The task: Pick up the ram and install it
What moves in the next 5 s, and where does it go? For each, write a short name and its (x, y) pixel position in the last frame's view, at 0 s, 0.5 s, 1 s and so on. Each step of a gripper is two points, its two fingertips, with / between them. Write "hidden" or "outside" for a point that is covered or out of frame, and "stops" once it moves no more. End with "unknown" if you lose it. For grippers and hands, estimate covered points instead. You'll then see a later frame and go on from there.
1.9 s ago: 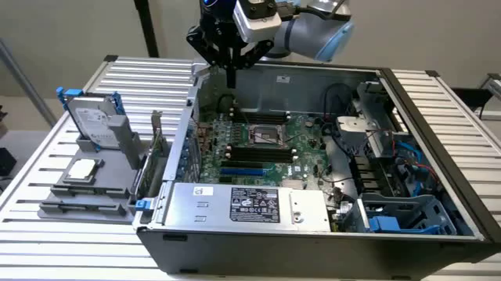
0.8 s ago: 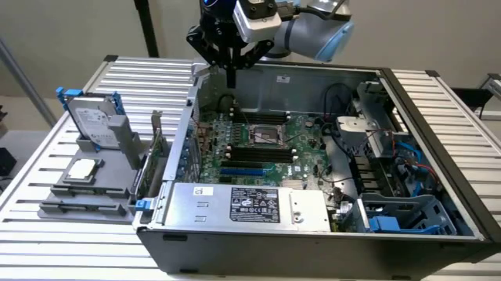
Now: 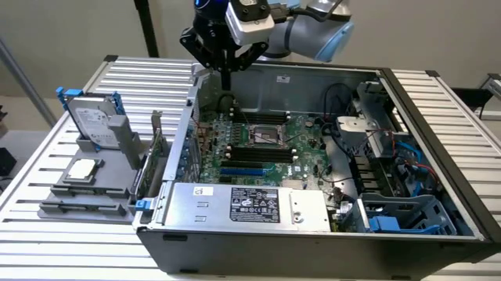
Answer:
gripper: (226, 86)/(226, 86) (215, 89)/(215, 89) (201, 91)/(201, 91) (187, 92)/(186, 92) (172, 94)/(172, 94) (158, 96)/(157, 96) (143, 98)/(143, 98) (129, 100)/(129, 100) (115, 102)/(114, 102) (101, 105)/(101, 105) (87, 107)/(87, 107)

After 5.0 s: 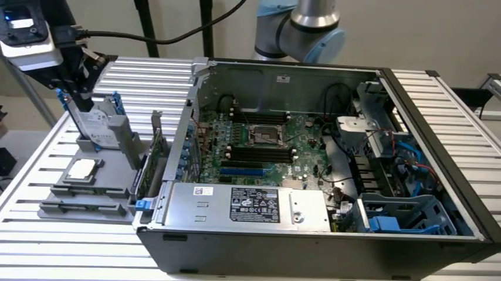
gripper: (87, 107)/(87, 107) (77, 111)/(77, 111) (71, 118)/(70, 118) (64, 125)/(63, 125) (57, 132)/(57, 132) (54, 135)/(54, 135) stops

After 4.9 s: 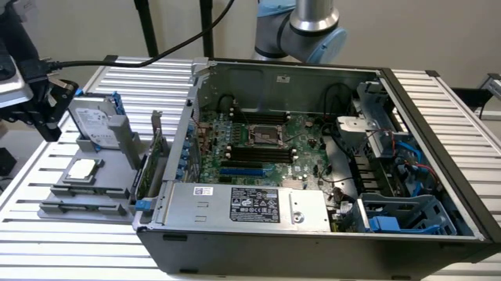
gripper: (55, 136)/(54, 136) (55, 138)/(55, 138) (56, 139)/(56, 139) (57, 140)/(56, 140) (57, 142)/(57, 142) (58, 143)/(57, 143) (58, 144)/(58, 144) (59, 146)/(58, 146) (59, 147)/(59, 147) stops

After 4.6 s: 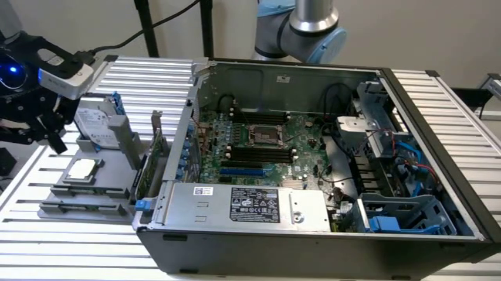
gripper: (60, 148)/(60, 149) (60, 150)/(60, 150) (61, 151)/(60, 151) (61, 152)/(61, 152) (62, 153)/(62, 153) (62, 153)/(62, 154) (63, 154)/(62, 154) (61, 156)/(61, 156) (57, 161)/(57, 161) (58, 162)/(53, 169) (62, 162)/(53, 175)

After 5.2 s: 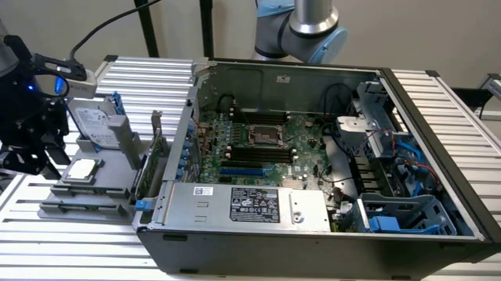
gripper: (63, 163)/(54, 177) (66, 167)/(57, 180) (68, 170)/(60, 183) (70, 174)/(62, 188) (71, 180)/(64, 194) (73, 183)/(66, 197) (75, 186)/(69, 200) (77, 189)/(71, 203) (80, 192)/(73, 205) (82, 195)/(76, 208) (83, 197)/(78, 210)

